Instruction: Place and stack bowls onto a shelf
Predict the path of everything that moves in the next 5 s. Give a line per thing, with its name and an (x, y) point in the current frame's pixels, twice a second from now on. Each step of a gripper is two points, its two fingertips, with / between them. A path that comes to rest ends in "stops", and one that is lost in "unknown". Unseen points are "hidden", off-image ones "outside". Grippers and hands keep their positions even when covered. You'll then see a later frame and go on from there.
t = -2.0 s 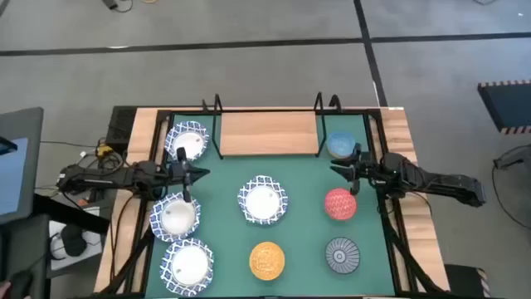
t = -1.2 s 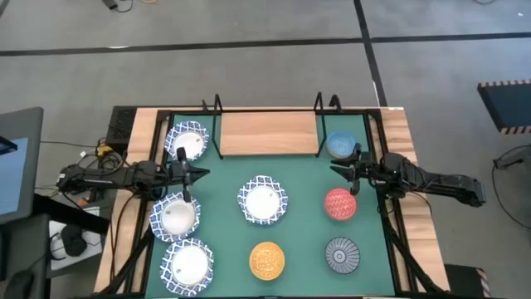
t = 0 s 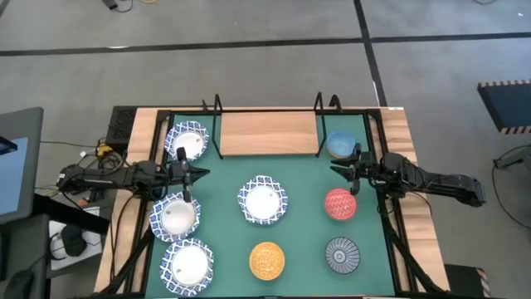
blue bowl: (340, 145) (340, 145) (340, 145) (340, 145) (340, 145) (340, 145) (340, 145) (340, 145) (340, 145) (341, 144) (351, 125)
robot's left gripper: (210, 172)/(210, 172) (209, 171)/(209, 171) (209, 170)/(209, 170) (206, 161)/(206, 162) (204, 150)/(208, 157) (202, 143)/(208, 149) (206, 148)/(210, 155) stops
robot's right gripper: (330, 168)/(331, 162) (330, 167)/(331, 162) (335, 150)/(337, 145) (348, 132)/(352, 130) (354, 133)/(359, 132) (355, 133)/(361, 133) (359, 141)/(366, 142) (355, 135)/(362, 135) (350, 141)/(357, 141) (352, 141)/(353, 141) (362, 120)/(364, 120)

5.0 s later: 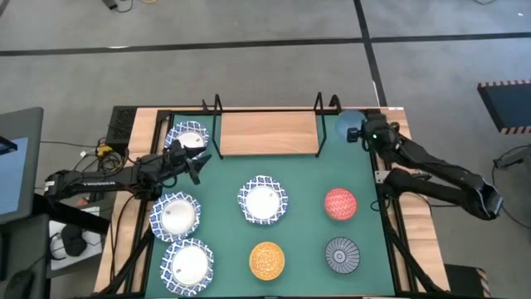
blue bowl: (351, 125) (335, 121) (315, 132) (295, 141) (286, 143) (284, 145) (281, 146) (288, 130) (294, 114) (296, 117) (294, 126)
robot's left gripper: (207, 149)/(211, 155) (223, 147)/(227, 155) (254, 141)/(259, 150) (274, 134)/(280, 144) (271, 132)/(277, 139) (273, 134)/(274, 136) (274, 135)/(274, 135) (277, 136)/(279, 138) (269, 138)/(274, 144) (268, 143)/(271, 150) (265, 143)/(268, 150)
robot's right gripper: (362, 120)/(364, 120) (346, 110)/(348, 109) (325, 121)/(327, 121) (303, 128)/(305, 127) (296, 132)/(297, 132) (293, 137)/(297, 134) (290, 137)/(296, 132) (299, 126)/(300, 125) (310, 95)/(312, 94) (299, 101)/(300, 99) (296, 119)/(297, 118)

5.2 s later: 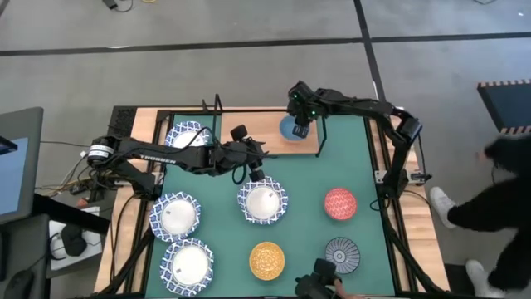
robot's left gripper: (265, 143)/(268, 150) (263, 144)/(266, 151) (260, 147)/(263, 154) (265, 151)/(267, 159) (267, 152)/(270, 159) stops
robot's right gripper: (297, 122)/(299, 117) (297, 114)/(301, 105) (320, 129)/(325, 120) (340, 160)/(347, 154) (350, 180)/(356, 177) (346, 187)/(351, 183) (346, 196)/(350, 192) (348, 197)/(348, 196) (349, 186)/(350, 185) (342, 197)/(347, 190) (344, 198)/(346, 195)

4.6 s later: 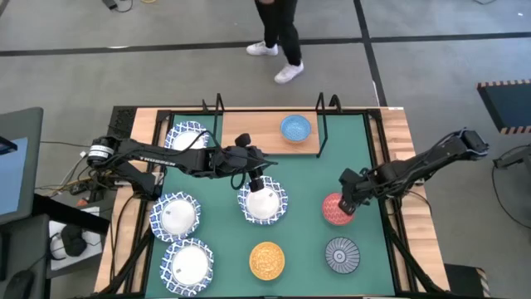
red patterned bowl: (338, 209) (338, 209) (338, 209) (334, 207) (319, 199) (311, 175) (304, 150) (296, 125) stops
robot's left gripper: (269, 155)/(271, 163) (269, 155)/(271, 163) (269, 155)/(271, 163) (269, 156)/(271, 163) (275, 156)/(277, 164) (277, 153)/(278, 161) (275, 152)/(277, 160) (274, 152)/(276, 160) (271, 148)/(273, 155) (264, 145)/(266, 152) (263, 145)/(265, 152)
robot's right gripper: (342, 199)/(347, 192) (345, 198)/(346, 196) (345, 197)/(346, 196) (340, 195)/(341, 194) (322, 186)/(323, 185) (308, 130)/(309, 129) (306, 107)/(307, 106) (302, 114)/(303, 113) (303, 114)/(307, 110) (294, 114)/(297, 110) (295, 111)/(298, 107)

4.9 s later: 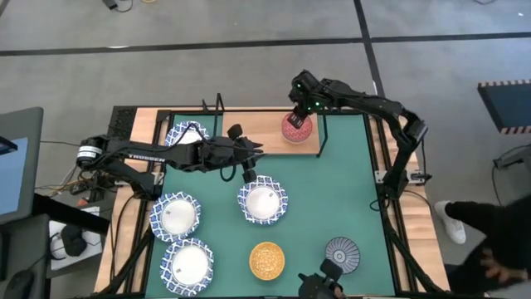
gray striped bowl: (343, 255) (343, 255) (343, 255) (343, 255) (340, 251) (329, 229) (318, 207) (309, 181) (302, 154) (297, 129) (303, 118)
robot's left gripper: (263, 145)/(265, 153) (261, 147)/(264, 154) (264, 157)/(266, 165) (267, 168)/(268, 176) (267, 174)/(268, 183) (267, 176)/(267, 188) (277, 180)/(277, 192) (279, 169)/(282, 180) (276, 161)/(280, 172) stops
robot's right gripper: (295, 113)/(297, 110) (309, 131)/(312, 127) (330, 200)/(332, 194) (343, 239)/(345, 227) (346, 241)/(348, 233) (345, 233)/(345, 232) (327, 199)/(327, 199) (309, 165)/(310, 164) (303, 153)/(304, 152) (308, 114)/(308, 113) (312, 107)/(313, 107)

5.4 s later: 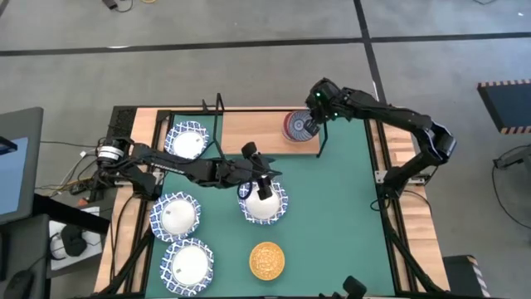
yellow patterned bowl: (266, 261) (266, 261) (266, 261) (266, 261) (266, 261) (266, 261) (266, 261) (268, 262) (266, 259) (262, 252) (258, 245)
robot's left gripper: (276, 160)/(280, 171) (276, 159)/(280, 170) (275, 160)/(279, 171) (272, 163)/(275, 173) (252, 173)/(254, 184) (248, 176)/(251, 186) (256, 189)/(258, 199) (264, 233)/(262, 245) (266, 236)/(264, 248) (265, 240)/(264, 247) (260, 233)/(260, 233)
robot's right gripper: (311, 114)/(311, 114) (304, 112)/(307, 109) (304, 117)/(308, 113) (303, 121)/(306, 117) (307, 154)/(309, 150) (303, 197)/(305, 192) (291, 225)/(292, 217) (294, 213)/(297, 204) stops

